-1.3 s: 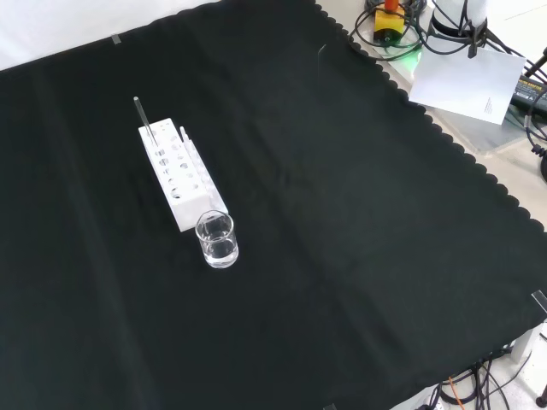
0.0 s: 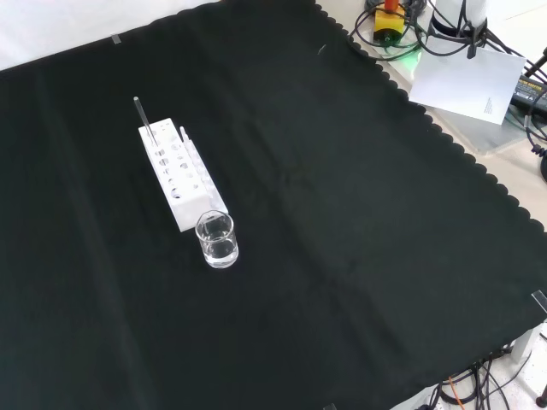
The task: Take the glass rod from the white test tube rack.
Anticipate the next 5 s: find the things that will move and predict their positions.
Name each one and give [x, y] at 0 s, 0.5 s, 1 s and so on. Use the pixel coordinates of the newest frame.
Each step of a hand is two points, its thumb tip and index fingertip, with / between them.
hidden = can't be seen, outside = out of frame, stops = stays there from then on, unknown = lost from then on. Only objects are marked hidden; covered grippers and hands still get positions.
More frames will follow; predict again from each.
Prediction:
glass rod: [152, 136] [152, 136] [152, 136] [152, 136] [152, 136] [152, 136] [152, 136] [152, 136] [154, 134] [156, 127] [154, 103]
white and black robot hand: outside outside outside outside [157, 69]/[87, 55] [155, 79]/[96, 68] [152, 97]/[111, 90] [148, 111]/[126, 107] [148, 111]/[138, 101] [156, 103]/[148, 91] [157, 72]/[147, 61]

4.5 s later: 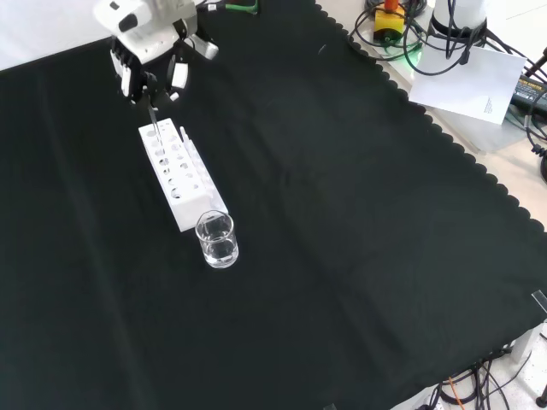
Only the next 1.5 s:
glass rod: [156, 127] [154, 103] [161, 89] [167, 82]
white and black robot hand: [156, 103]/[148, 91] [157, 72]/[147, 61] [165, 56]/[155, 44] [171, 48]/[161, 36]

